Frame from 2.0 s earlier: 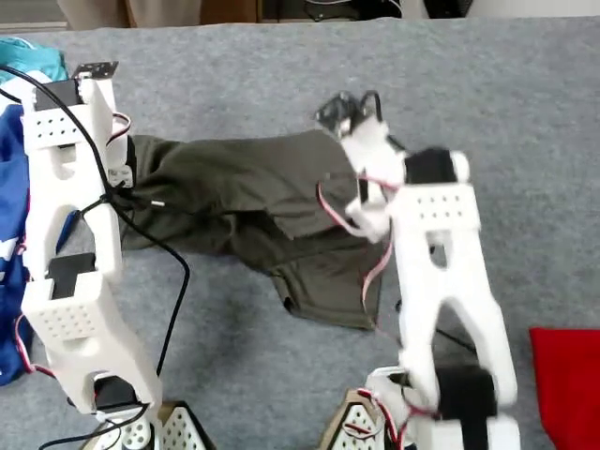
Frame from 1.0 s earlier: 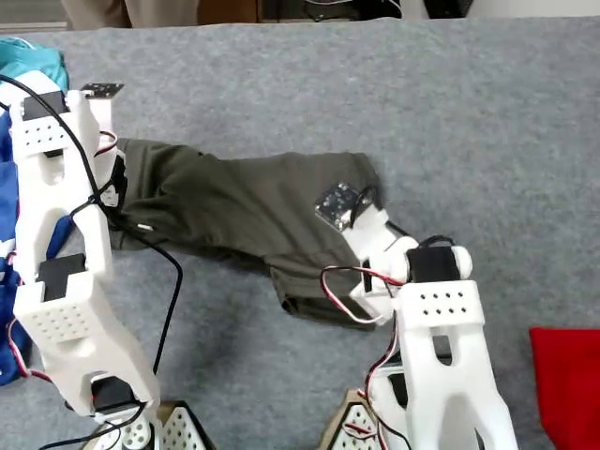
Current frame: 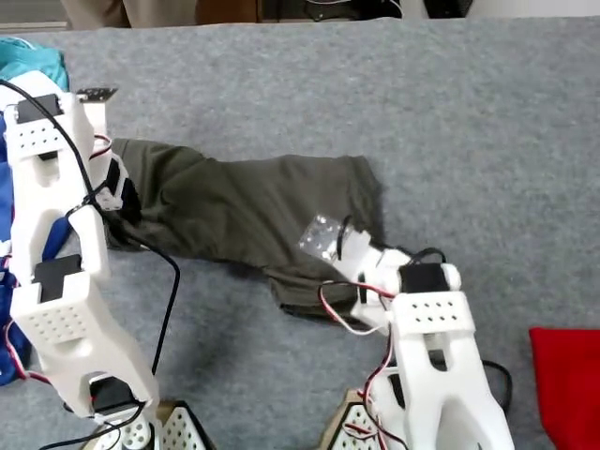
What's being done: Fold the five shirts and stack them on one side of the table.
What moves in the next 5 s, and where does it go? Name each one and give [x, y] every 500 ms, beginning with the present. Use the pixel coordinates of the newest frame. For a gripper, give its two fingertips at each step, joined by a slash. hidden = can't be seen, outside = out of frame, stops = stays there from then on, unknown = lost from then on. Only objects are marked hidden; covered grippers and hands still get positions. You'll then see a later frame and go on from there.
left gripper: [138, 221]/[109, 222] [129, 214]/[96, 217] [148, 174]/[117, 179] [158, 165]/[130, 170] [158, 162]/[130, 168] [153, 149]/[127, 155] [142, 145]/[121, 150] [128, 160]/[118, 162] [128, 161]/[120, 164] [120, 153]/[112, 156] [122, 154]/[108, 158]
right gripper: [354, 317]/[371, 302] [377, 287]/[397, 263] [354, 202]/[378, 188] [338, 176]/[362, 167] [335, 175]/[359, 168] [340, 166]/[363, 159] [343, 157]/[365, 152] [335, 163]/[356, 159] [339, 179]/[357, 176] [347, 184]/[363, 182] [343, 169]/[362, 166]

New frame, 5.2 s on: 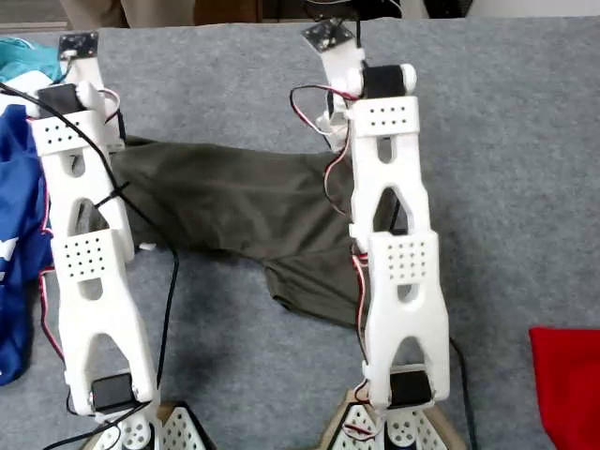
left gripper: [127, 157]/[109, 162] [130, 192]/[110, 195] [123, 204]/[104, 208] [99, 202]/[82, 205] [106, 176]/[84, 182] [101, 189]/[79, 194] [68, 214]/[48, 220] [35, 238]/[18, 247] [14, 255]/[0, 264] [10, 260]/[0, 269] [9, 261]/[0, 270]
right gripper: [337, 159]/[358, 156] [337, 209]/[359, 202] [345, 227]/[365, 221] [356, 222]/[374, 219] [351, 198]/[371, 188] [330, 272]/[347, 253] [333, 294]/[347, 275] [336, 317]/[346, 298] [336, 328]/[345, 309] [332, 321]/[344, 303] [336, 311]/[346, 292]

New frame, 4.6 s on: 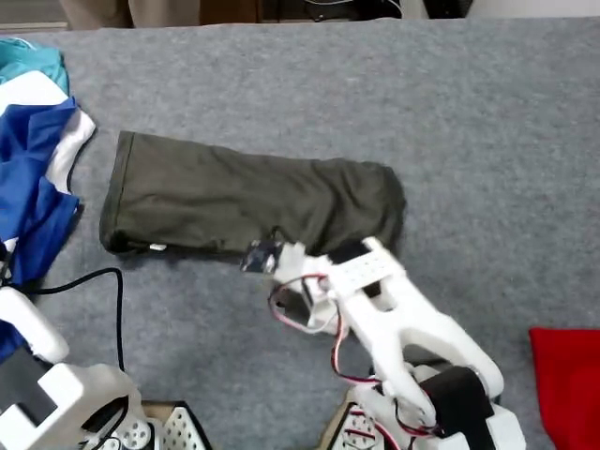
olive green shirt: [261, 220] [261, 220] [261, 220] [261, 220] [261, 220] [260, 219] [258, 212] [251, 201] [247, 196] stops
right gripper: [332, 321]/[344, 302] [337, 309]/[346, 290] [332, 310]/[340, 291] [332, 308]/[339, 289] [330, 305]/[337, 287] [322, 297]/[327, 285] [321, 278]/[325, 271] [330, 235]/[334, 228] [330, 211]/[335, 203] [330, 207]/[336, 194] [349, 202]/[360, 184]

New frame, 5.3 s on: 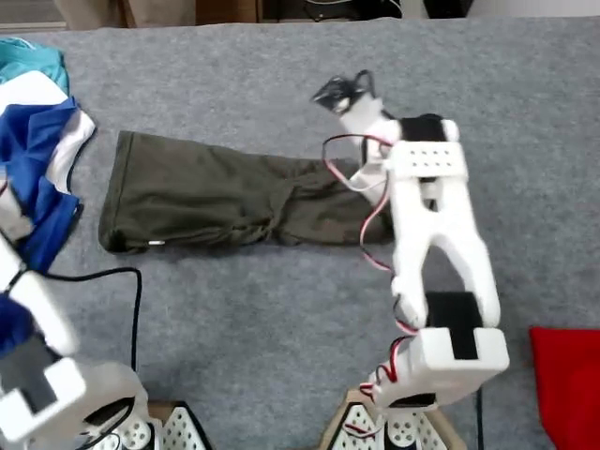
olive green shirt: [247, 196] [247, 196] [247, 196] [247, 196] [247, 197] [247, 197] [247, 198] [251, 198] [267, 196] [283, 195] [310, 195]
left gripper: [23, 239]/[5, 247] [85, 212]/[63, 218] [147, 185]/[121, 189] [145, 187]/[119, 190] [127, 190]/[112, 193] [126, 192]/[114, 194] [125, 193]/[116, 195] [132, 192]/[125, 194] [170, 181]/[163, 182] [208, 171]/[201, 170] [297, 179]/[290, 176]
right gripper: [382, 204]/[399, 189] [380, 191]/[400, 180] [377, 178]/[401, 172] [382, 176]/[406, 171] [382, 176]/[406, 171] [382, 176]/[406, 171] [382, 176]/[406, 171] [384, 176]/[408, 170] [394, 172]/[419, 168] [405, 169]/[429, 166] [500, 154]/[524, 155]

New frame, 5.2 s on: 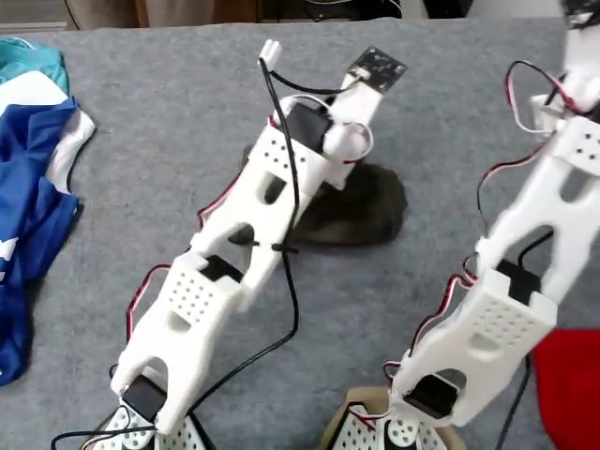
olive green shirt: [321, 195] [324, 195] [324, 195] [324, 195] [322, 194] [321, 194] [320, 194] [320, 196] [324, 204] [326, 210] [325, 211]
left gripper: [332, 183]/[325, 179] [363, 195]/[344, 189] [318, 157]/[290, 152] [268, 135]/[238, 133] [245, 147]/[216, 146] [222, 160]/[195, 160] [178, 139]/[152, 146] [169, 133]/[142, 142] [172, 133]/[146, 141] [196, 136]/[170, 141] [268, 152]/[241, 153]
right gripper: [538, 148]/[562, 151] [546, 150]/[570, 153] [507, 149]/[532, 150] [446, 148]/[470, 145] [385, 148]/[408, 140] [324, 147]/[346, 135] [297, 176]/[318, 164] [311, 195]/[331, 186] [336, 214]/[354, 209] [359, 216]/[378, 212] [374, 202]/[395, 195]

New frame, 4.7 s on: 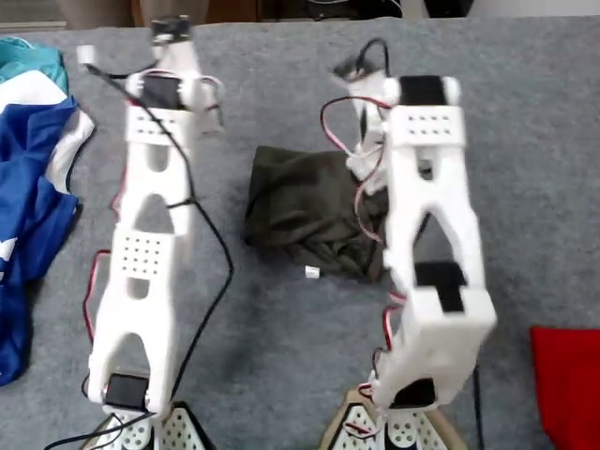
left gripper: [221, 140]/[194, 142] [299, 159]/[273, 160] [288, 166]/[264, 167] [296, 163]/[271, 163] [297, 200]/[273, 197] [286, 222]/[263, 221] [279, 247]/[258, 245] [274, 240]/[254, 237] [264, 196]/[241, 195] [260, 186]/[238, 186] [261, 183]/[240, 183]
right gripper: [367, 202]/[387, 196] [379, 202]/[400, 194] [395, 210]/[415, 202] [395, 183]/[418, 174] [387, 183]/[411, 173] [373, 186]/[395, 177] [365, 186]/[387, 177] [371, 169]/[393, 161] [367, 164]/[390, 154] [357, 202]/[379, 191] [357, 242]/[378, 228]

